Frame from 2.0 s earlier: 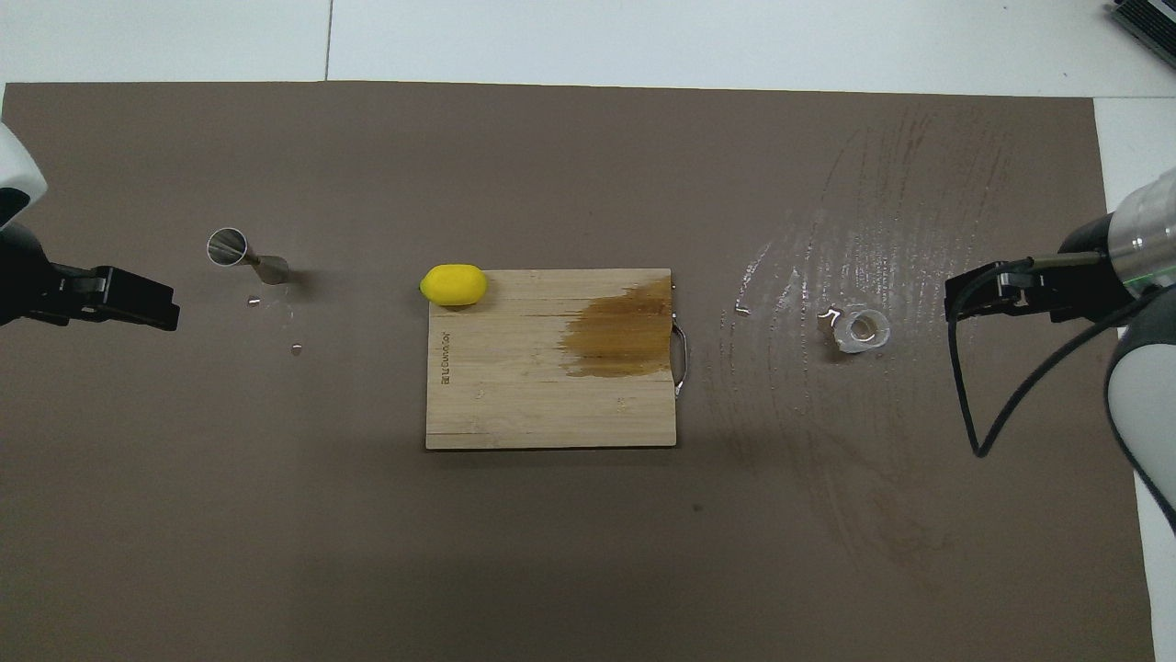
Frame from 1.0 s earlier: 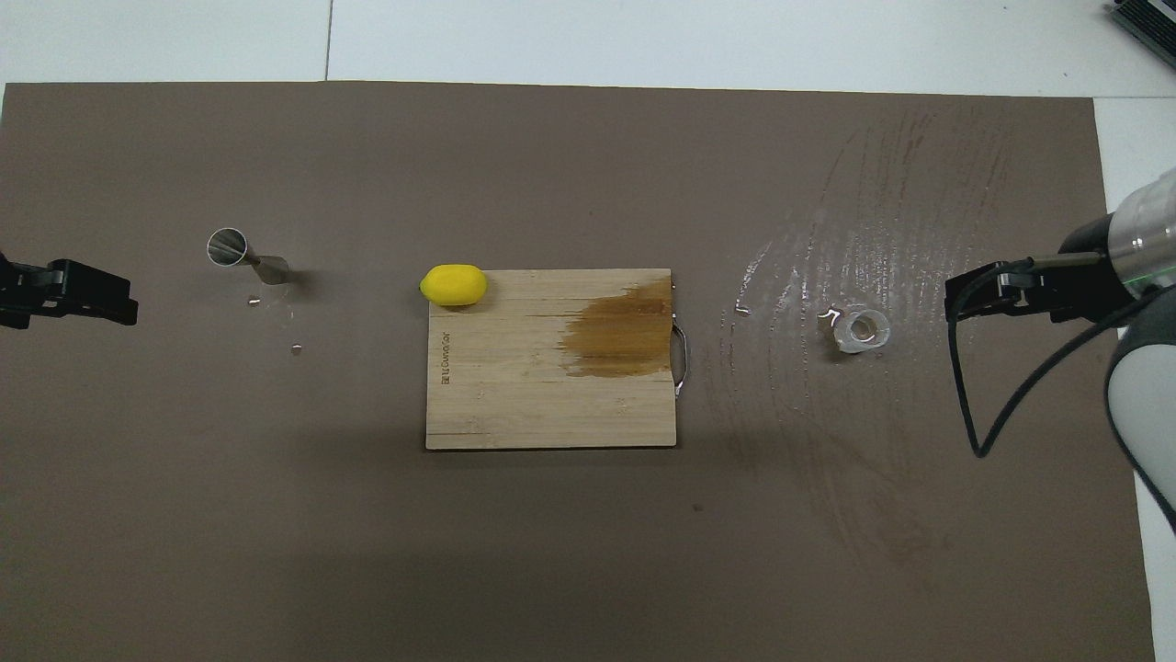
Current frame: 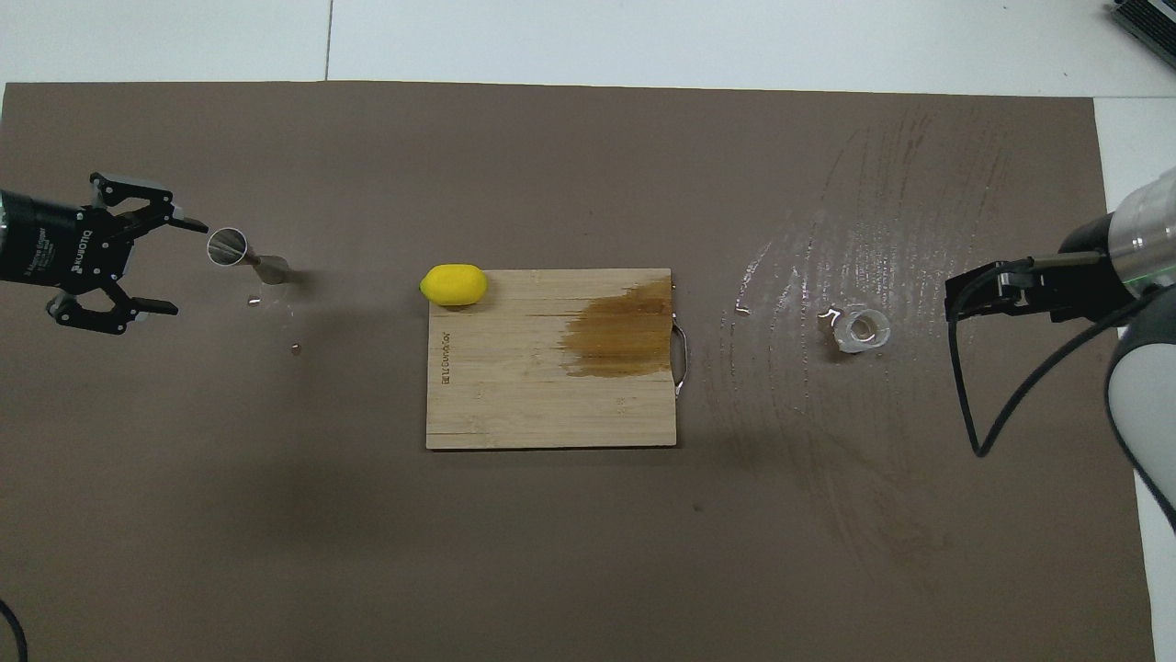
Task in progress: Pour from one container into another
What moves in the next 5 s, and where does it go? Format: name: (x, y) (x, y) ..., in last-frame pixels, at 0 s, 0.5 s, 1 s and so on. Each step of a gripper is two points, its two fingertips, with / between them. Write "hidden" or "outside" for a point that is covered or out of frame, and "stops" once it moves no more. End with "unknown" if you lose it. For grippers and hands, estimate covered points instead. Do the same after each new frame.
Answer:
steel jigger: (246, 256) (246, 256) (246, 256) (246, 256) (246, 256) (285, 238) (388, 219) (548, 257) (615, 293) stops
robot's left gripper: (199, 229)/(170, 304) (164, 226)/(203, 290) (182, 234)/(224, 278) (206, 228)/(248, 264) (223, 233)/(247, 252) (228, 221)/(251, 242) (378, 191)/(395, 223) (545, 231)/(564, 262) (613, 268)/(633, 299) (611, 271)/(630, 302) (598, 266)/(630, 318)

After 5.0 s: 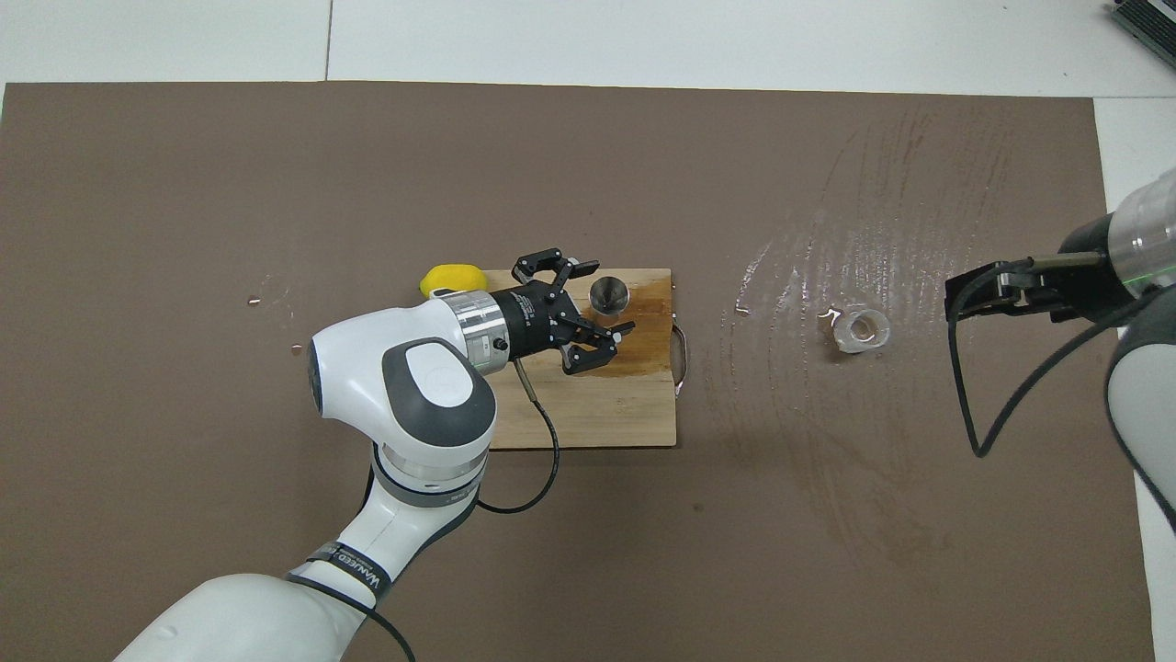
robot's left gripper: (598, 266)/(630, 318) (524, 200)/(547, 281) (340, 119)/(349, 210) (219, 91)/(199, 176) (201, 189)/(119, 224) (176, 285)/(79, 283) (167, 327)/(66, 318) (150, 332)/(46, 325) stops
robot's right gripper: (1053, 310)/(954, 309) (1053, 310)/(954, 309) (1053, 310)/(954, 309) (1053, 310)/(954, 309) (1053, 310)/(954, 309) (1053, 310)/(954, 309) (1072, 303)/(973, 295) (1034, 306)/(955, 251) (999, 305)/(956, 230) (981, 314)/(953, 238) (969, 326)/(949, 252)

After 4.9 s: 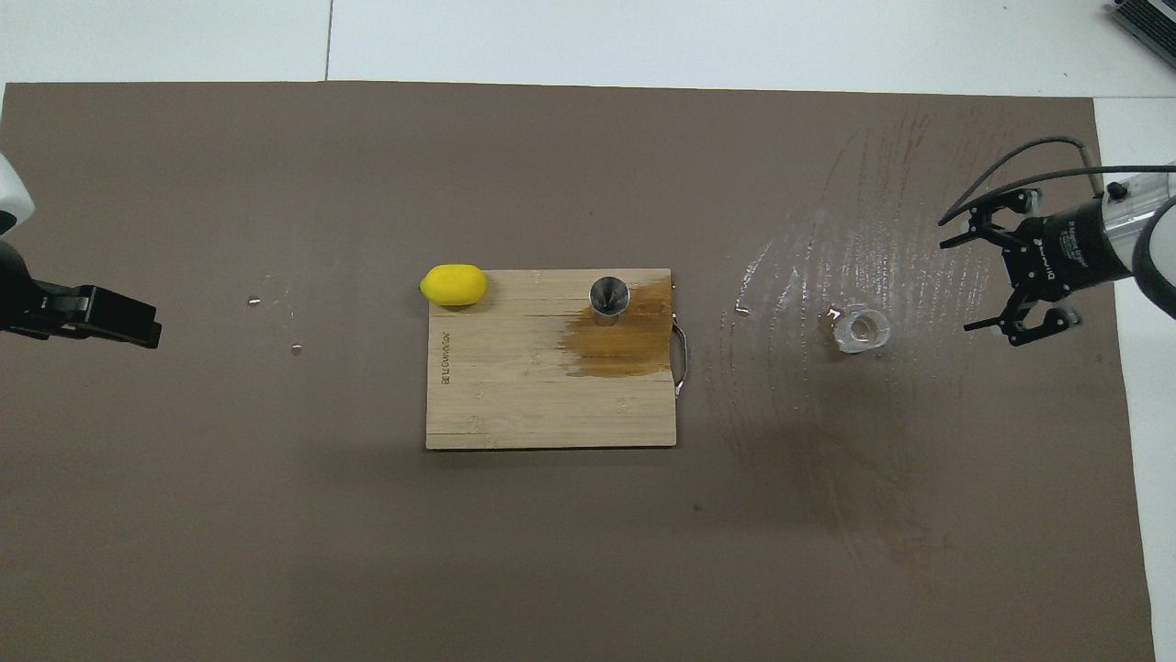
small clear glass cup: (860, 329) (860, 329) (860, 329) (860, 329) (860, 329) (861, 330) (862, 335) (841, 314) (775, 287) (701, 268) (667, 263)
robot's right gripper: (968, 323)/(946, 248) (965, 333)/(953, 263) (915, 344)/(906, 281) (902, 363)/(891, 300) (891, 360)/(882, 298) (865, 367)/(860, 307) (857, 364)/(853, 318) (852, 340)/(851, 306) (759, 308)/(760, 271) (703, 289)/(705, 250) (675, 287)/(675, 247)

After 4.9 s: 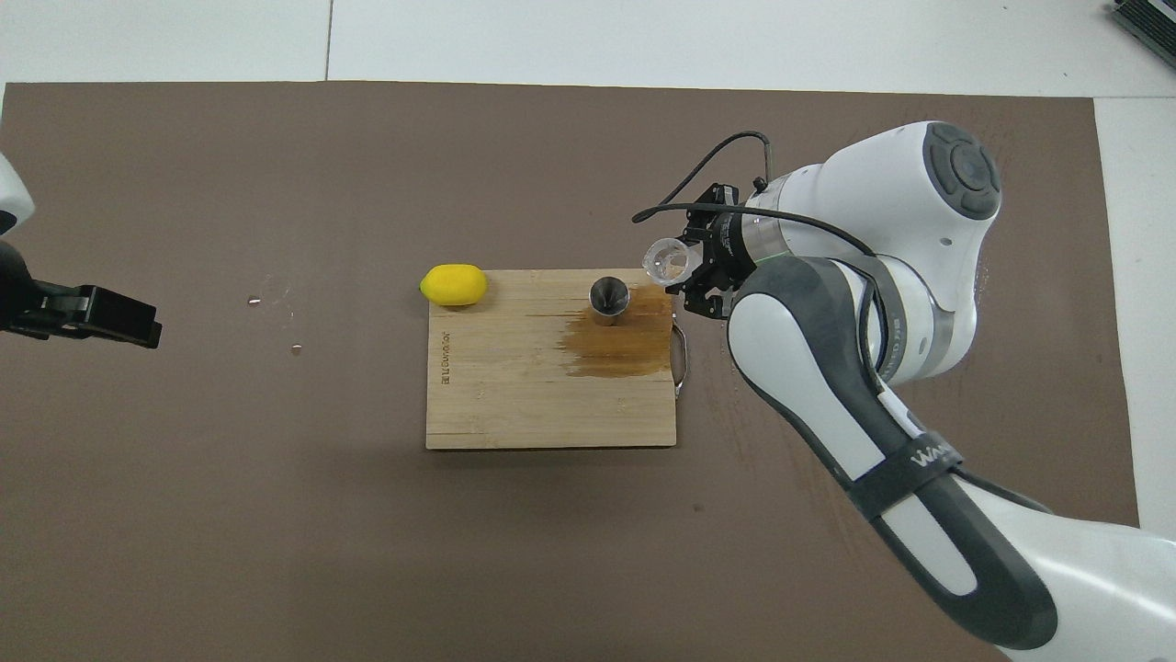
small clear glass cup: (667, 261) (665, 266) (656, 275) (637, 287) (626, 292) hidden (616, 281) (623, 271) (638, 256) (708, 246) (769, 249)
robot's right gripper: (673, 287)/(674, 248) (673, 290)/(672, 251) (668, 297)/(666, 257) (657, 302)/(652, 263) (651, 303)/(640, 265) (650, 301)/(638, 263) (635, 298)/(628, 258) (641, 290)/(640, 250) (642, 284)/(645, 244) (702, 276)/(706, 239) (760, 269)/(764, 232)

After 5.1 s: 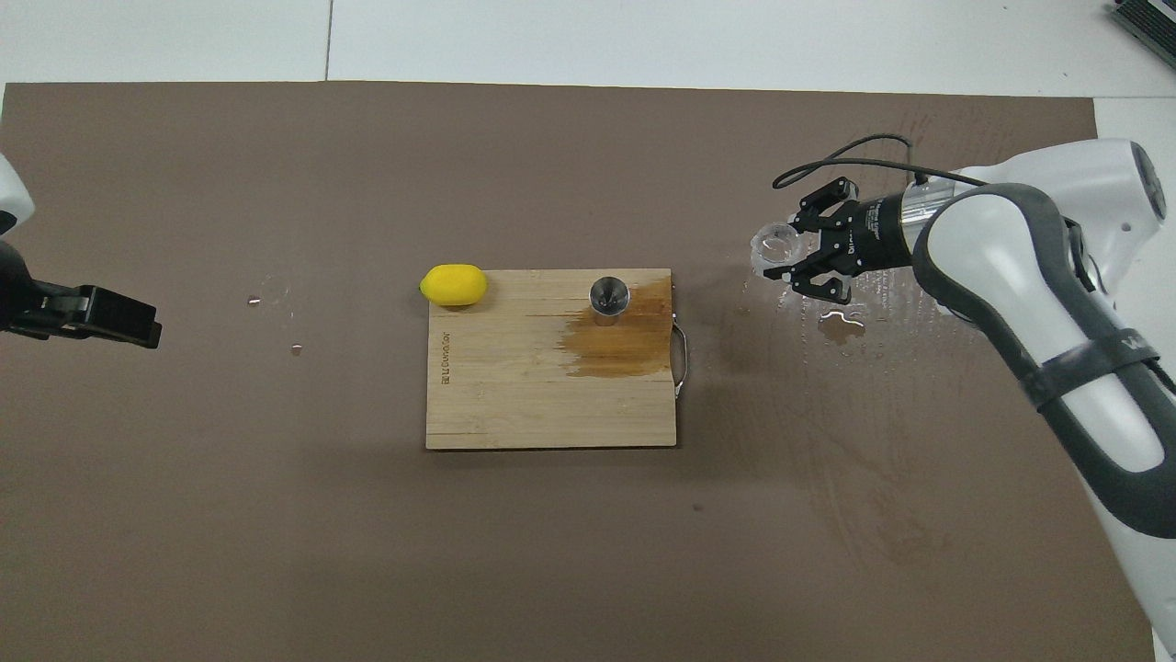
small clear glass cup: (777, 250) (818, 280) (849, 306) (851, 318) stops
robot's left gripper: (146, 334)/(44, 327) (146, 334)/(44, 327) (147, 332)/(43, 326) (146, 306)/(42, 298) stops
robot's right gripper: (768, 272)/(771, 236) (824, 307)/(825, 272) (843, 324)/(842, 290) (839, 339)/(838, 307) (852, 344)/(851, 308) (895, 347)/(893, 281) (927, 355)/(896, 295) (936, 320)/(869, 299) (1027, 297)/(937, 286) (1073, 305)/(970, 297) (1047, 317)/(948, 309)

